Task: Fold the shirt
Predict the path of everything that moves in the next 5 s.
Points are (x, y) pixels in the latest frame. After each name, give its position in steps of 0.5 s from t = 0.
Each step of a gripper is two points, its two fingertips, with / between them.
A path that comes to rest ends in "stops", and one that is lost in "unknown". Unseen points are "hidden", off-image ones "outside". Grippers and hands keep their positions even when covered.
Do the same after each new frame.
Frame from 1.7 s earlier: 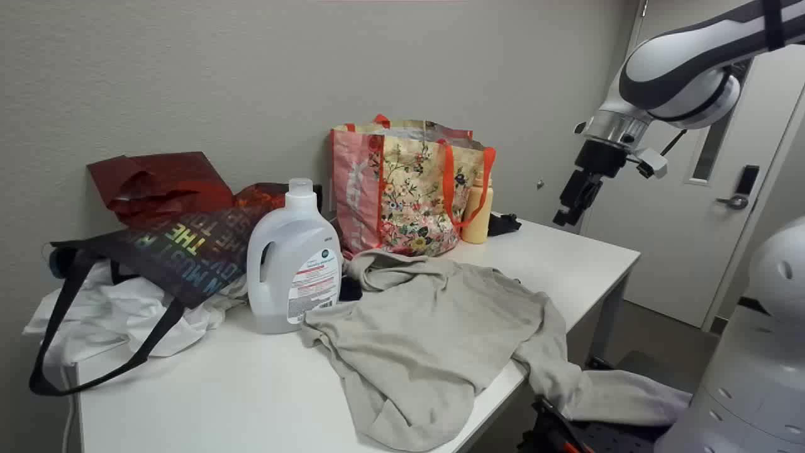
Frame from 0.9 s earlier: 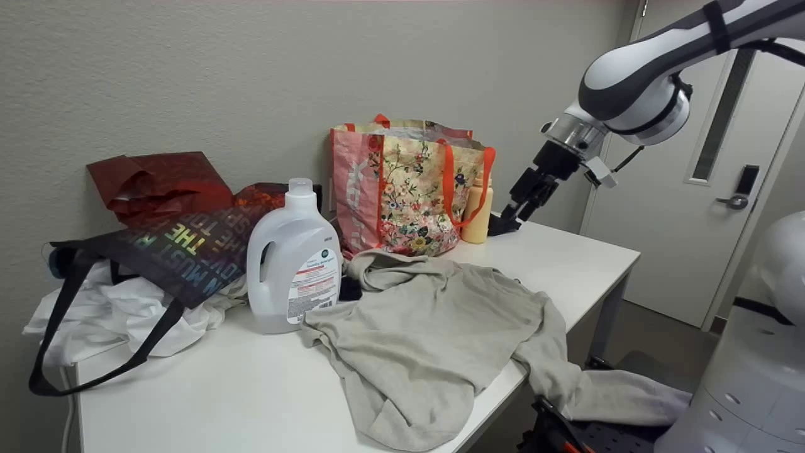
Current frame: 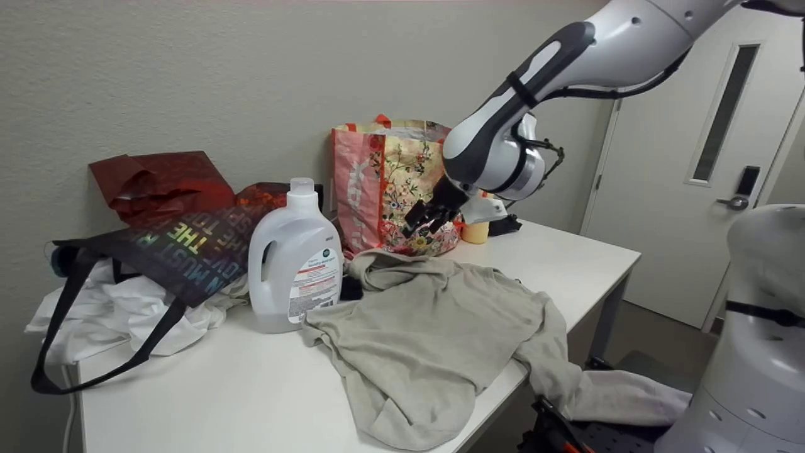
gripper: (432, 231)/(408, 235) (404, 234)/(381, 244) (403, 255)/(385, 267) (390, 255)/(384, 259) (387, 246)/(387, 246) (398, 222)/(397, 222) (437, 176)/(437, 176) (486, 193)/(485, 193) (499, 241)/(499, 241) (504, 264)/(504, 263) (458, 280)/(458, 279)

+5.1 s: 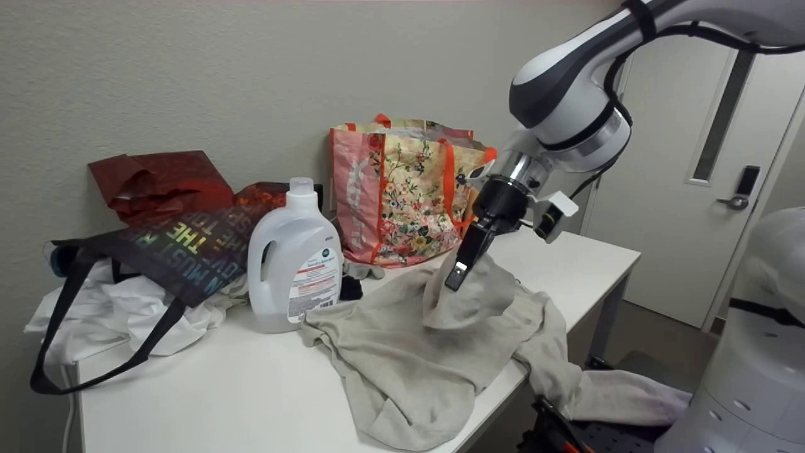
gripper: (451, 287)/(451, 287) (442, 322)/(442, 322) (445, 344)/(441, 341) (462, 316)/(454, 315) (501, 294)/(490, 297) (539, 304)/(525, 309) (555, 321)/(536, 326) (570, 348)/(546, 354) (564, 365)/(545, 370) (554, 373)/(550, 374) (529, 326)/(527, 326)

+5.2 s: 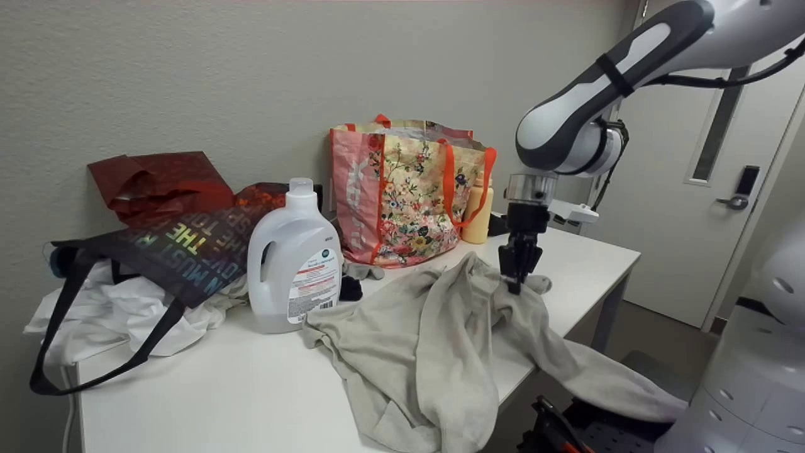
beige long-sleeved shirt: (465, 349) (454, 345) (450, 351) stops
gripper: (515, 294)/(513, 294) (485, 260)/(483, 260) (473, 282)/(462, 283) (515, 287)/(498, 295) (554, 299)/(538, 307) (539, 304)/(520, 310) (545, 332)/(521, 336) (537, 345)/(511, 345) (516, 344)/(504, 342) (507, 304)/(506, 304) (484, 264)/(483, 263)

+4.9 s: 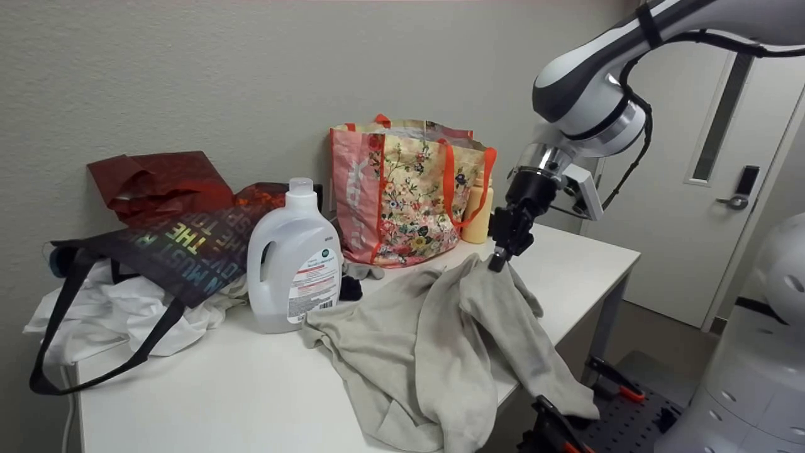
beige long-sleeved shirt: (447, 347) (444, 349) (442, 351) (441, 351) (441, 351) (441, 351) (441, 351) (441, 351) (441, 351) (435, 349) (429, 346)
gripper: (496, 273)/(495, 272) (454, 270)/(453, 269) (440, 308)/(432, 306) (461, 287)/(442, 288) (505, 276)/(486, 274) (520, 295)/(504, 295) (521, 316)/(505, 319) (528, 342)/(511, 347) (517, 362)/(509, 364) (507, 327)/(507, 327) (478, 279)/(477, 279)

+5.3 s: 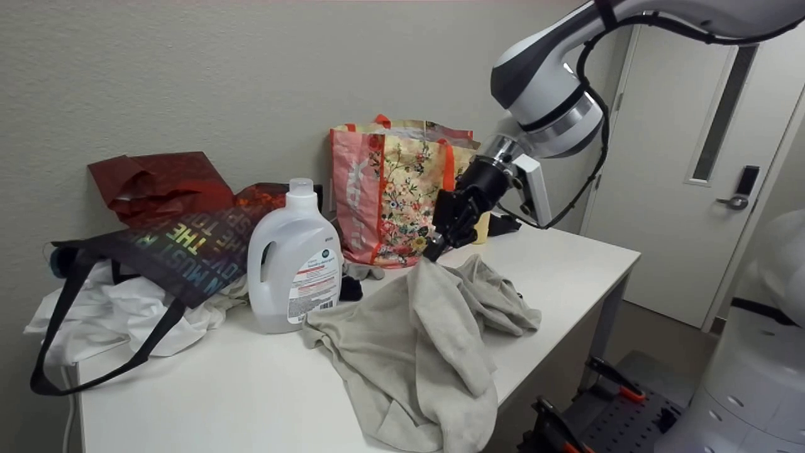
gripper: (430, 258)/(430, 258) (380, 248)/(380, 248) (368, 242)/(367, 241) (383, 264)/(375, 259) (405, 266)/(382, 258) (448, 247)/(423, 242) (494, 253)/(469, 250) (522, 270)/(496, 268) (528, 290)/(502, 289) (526, 300)/(502, 298) (516, 300)/(507, 299)

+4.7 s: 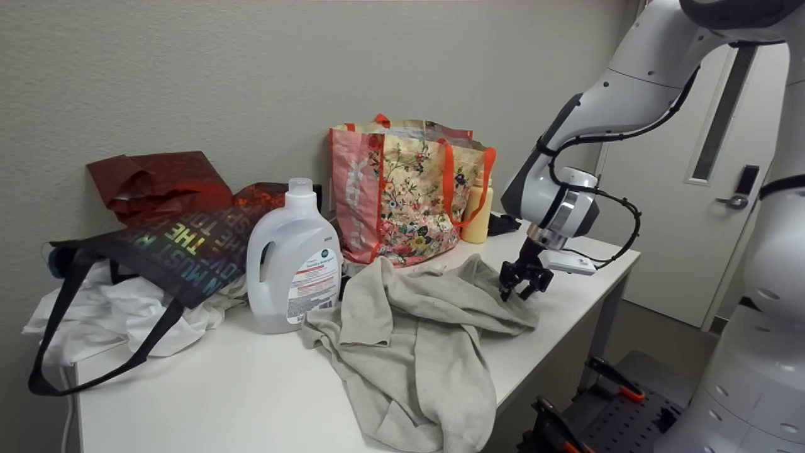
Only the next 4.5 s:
beige long-sleeved shirt: (420, 342) (421, 340) (421, 338) (421, 332) (416, 334) (409, 351) (406, 357) (403, 362) (398, 366) (392, 369)
gripper: (523, 301)/(506, 300) (509, 297)/(508, 297) (495, 271)/(492, 271) (471, 231)/(469, 231) (429, 236)/(428, 236) (412, 278)/(411, 279) (393, 325)/(391, 326) (373, 361)/(371, 362) (350, 388)/(348, 388) (343, 369)/(332, 368)

